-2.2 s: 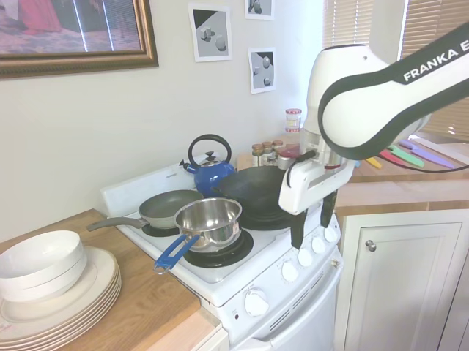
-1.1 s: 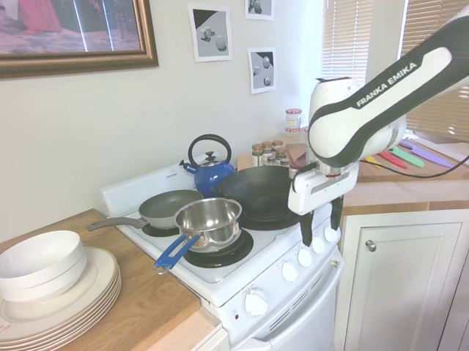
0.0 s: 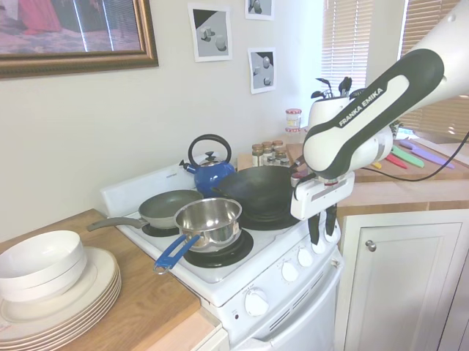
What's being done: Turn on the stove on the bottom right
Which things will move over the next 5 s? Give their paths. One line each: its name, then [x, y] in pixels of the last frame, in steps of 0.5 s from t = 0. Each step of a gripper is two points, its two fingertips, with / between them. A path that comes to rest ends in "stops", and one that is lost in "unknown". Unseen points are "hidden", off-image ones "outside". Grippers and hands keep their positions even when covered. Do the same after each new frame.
gripper: [327, 234]/[315, 242] [324, 235]/[320, 238] [325, 233]/[325, 233] [330, 227]/[330, 227] [334, 225]/[334, 225] [336, 225]/[336, 225] [337, 229]/[337, 229] [335, 229]/[335, 229] [333, 229]/[333, 229] [325, 233]/[325, 233] [325, 233]/[325, 233]

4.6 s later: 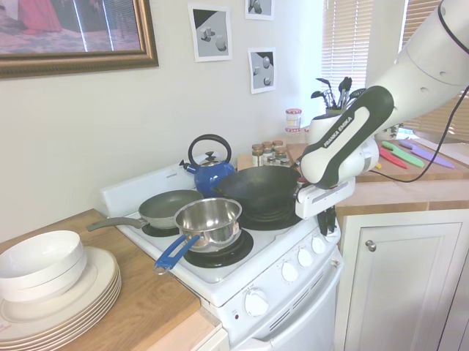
gripper: [325, 233]/[325, 233] [324, 233]/[324, 233] [323, 233]/[323, 233] [324, 234]/[324, 234] [325, 240]/[325, 240] [328, 244]/[328, 244] [331, 247]/[331, 247] [331, 247]/[331, 247] [326, 242]/[326, 242] [327, 234]/[327, 234] [329, 236]/[325, 238]

